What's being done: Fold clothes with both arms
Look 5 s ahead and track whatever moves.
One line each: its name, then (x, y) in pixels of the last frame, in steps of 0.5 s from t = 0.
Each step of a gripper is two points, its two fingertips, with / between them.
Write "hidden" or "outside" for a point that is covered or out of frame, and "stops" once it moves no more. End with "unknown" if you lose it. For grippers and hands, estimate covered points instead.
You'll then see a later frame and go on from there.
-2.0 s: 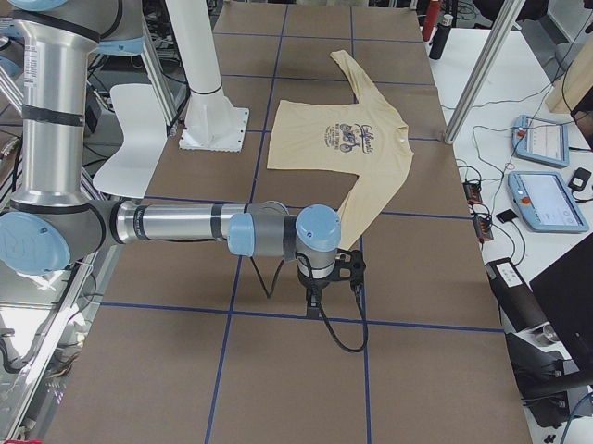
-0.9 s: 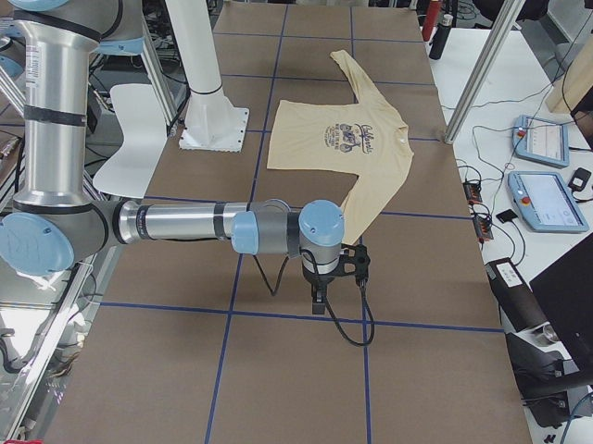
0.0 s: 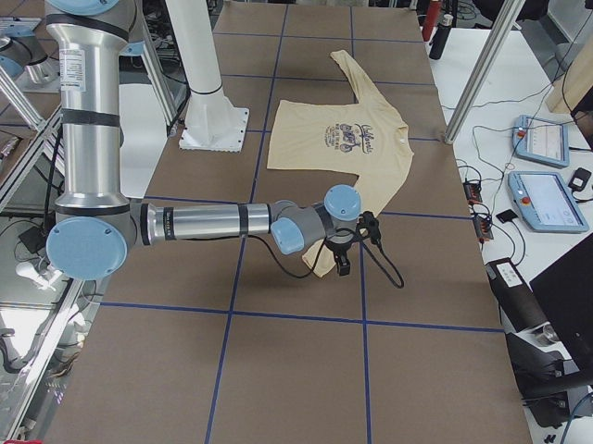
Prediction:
robot's right gripper: (332, 247)/(340, 273) (327, 249)/(334, 274) (318, 254)/(325, 278) (314, 258)/(320, 280) (315, 261)/(319, 277) (317, 260)/(318, 266) (320, 248)/(320, 249) (328, 223)/(329, 224) (349, 173)/(349, 173) (374, 117)/(374, 118) (383, 91)/(383, 91)

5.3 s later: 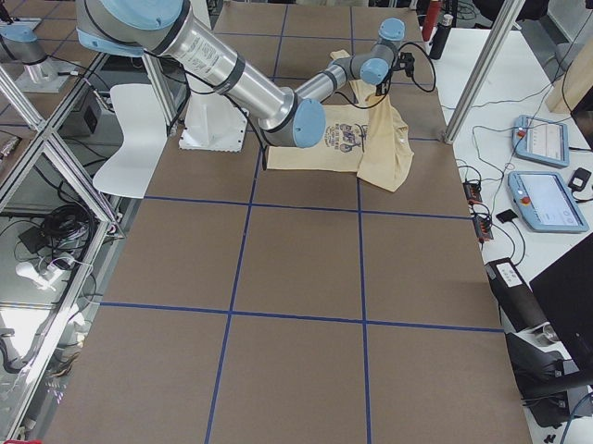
robot's left gripper: outside outside outside outside outside (356, 6)/(356, 13) (353, 22)/(353, 30) (348, 34)/(349, 44) (345, 44)/(346, 53) (343, 47)/(344, 55) (342, 49)/(343, 57)
robot's right gripper: (378, 94)/(378, 95) (373, 104)/(373, 104) (372, 104)/(372, 104) (376, 90)/(377, 100) (377, 85)/(377, 102) (370, 105)/(370, 119) (364, 135)/(368, 152) (360, 148)/(366, 166) stops

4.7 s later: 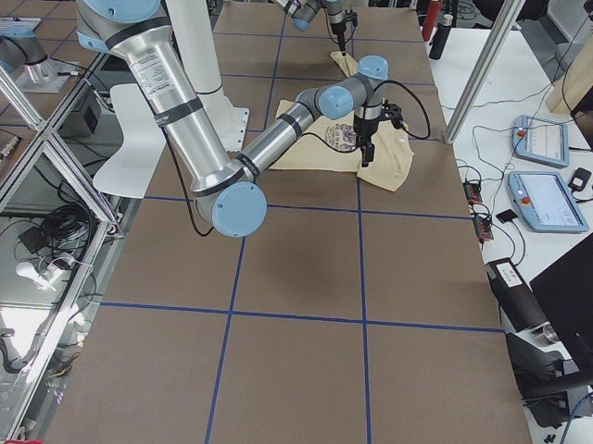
robot's left gripper: (343, 47)/(343, 56) (342, 50)/(342, 57) (341, 50)/(341, 56) (339, 49)/(339, 55) (339, 50)/(339, 55) (339, 53)/(339, 54) (339, 54)/(339, 54) (338, 53)/(338, 53) (348, 54)/(348, 54) (363, 49)/(363, 49) (368, 84)/(369, 84)
robot's right gripper: (358, 148)/(364, 166) (358, 148)/(364, 166) (358, 148)/(364, 166) (358, 147)/(364, 165) (358, 149)/(364, 167) (358, 149)/(364, 167) (359, 150)/(364, 168) (356, 153)/(361, 173) (347, 168)/(350, 188) (336, 187)/(338, 208) (334, 194)/(336, 216)

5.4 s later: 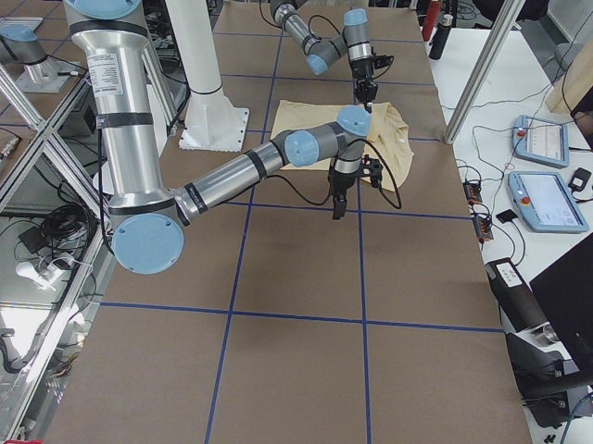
robot's left gripper: (369, 113)/(370, 113) (355, 132)/(356, 132) (343, 135)/(350, 134) (347, 118)/(355, 117) (342, 96)/(348, 97) (339, 81)/(344, 84) stops
robot's right gripper: (334, 196)/(336, 218) (335, 198)/(337, 220) (335, 196)/(336, 218) (332, 182)/(332, 205) (325, 166)/(323, 188) (302, 154)/(298, 174) (279, 147)/(276, 165) (274, 152)/(271, 169) (273, 155)/(271, 170) (272, 158)/(270, 172) (272, 161)/(270, 173)

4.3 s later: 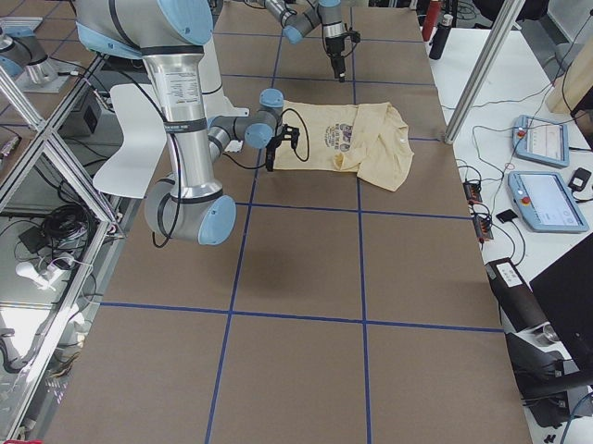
robot's left gripper: (338, 79)/(342, 83) (338, 79)/(342, 83) (337, 79)/(342, 83) (337, 79)/(341, 83) (333, 82)/(337, 87) (310, 92)/(314, 101) (296, 97)/(299, 107) (291, 98)/(294, 108) (285, 102)/(286, 110) (283, 102)/(285, 110) (282, 102)/(283, 106)
robot's right gripper: (272, 157)/(270, 171) (272, 159)/(270, 173) (272, 162)/(271, 173) (271, 165)/(270, 166) (272, 162)/(272, 163) (274, 160)/(274, 160) (275, 158)/(275, 159) stops

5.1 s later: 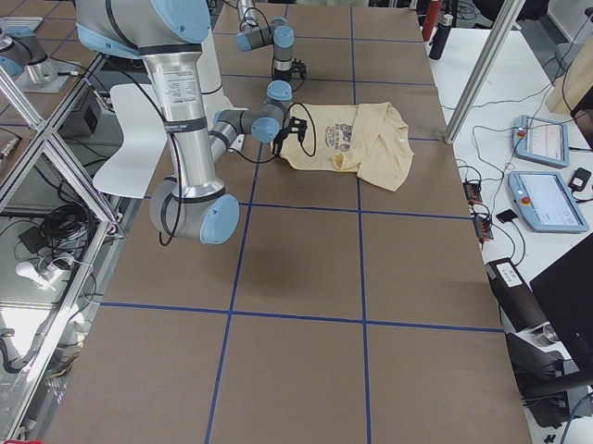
yellow long-sleeve shirt: (345, 141) (345, 140) (345, 140) (341, 139) (335, 138) (333, 138) (343, 139) (354, 140) stops
robot's left gripper: (281, 102)/(282, 106) (280, 104)/(280, 106) (279, 102)/(279, 102) (275, 93)/(275, 93) (259, 88)/(259, 88) (272, 82)/(272, 83) (319, 74)/(319, 75) (354, 73)/(354, 73) (366, 85)/(366, 85) (372, 95)/(372, 95) (368, 104)/(368, 104)
robot's right gripper: (278, 156)/(278, 157) (278, 157)/(278, 157) (278, 157)/(278, 157) (273, 155)/(273, 156) (253, 151)/(253, 152) (284, 140)/(283, 141) (328, 140)/(328, 140) (361, 144)/(360, 144) (382, 153)/(382, 153) (382, 162)/(382, 162) (379, 163)/(378, 164)

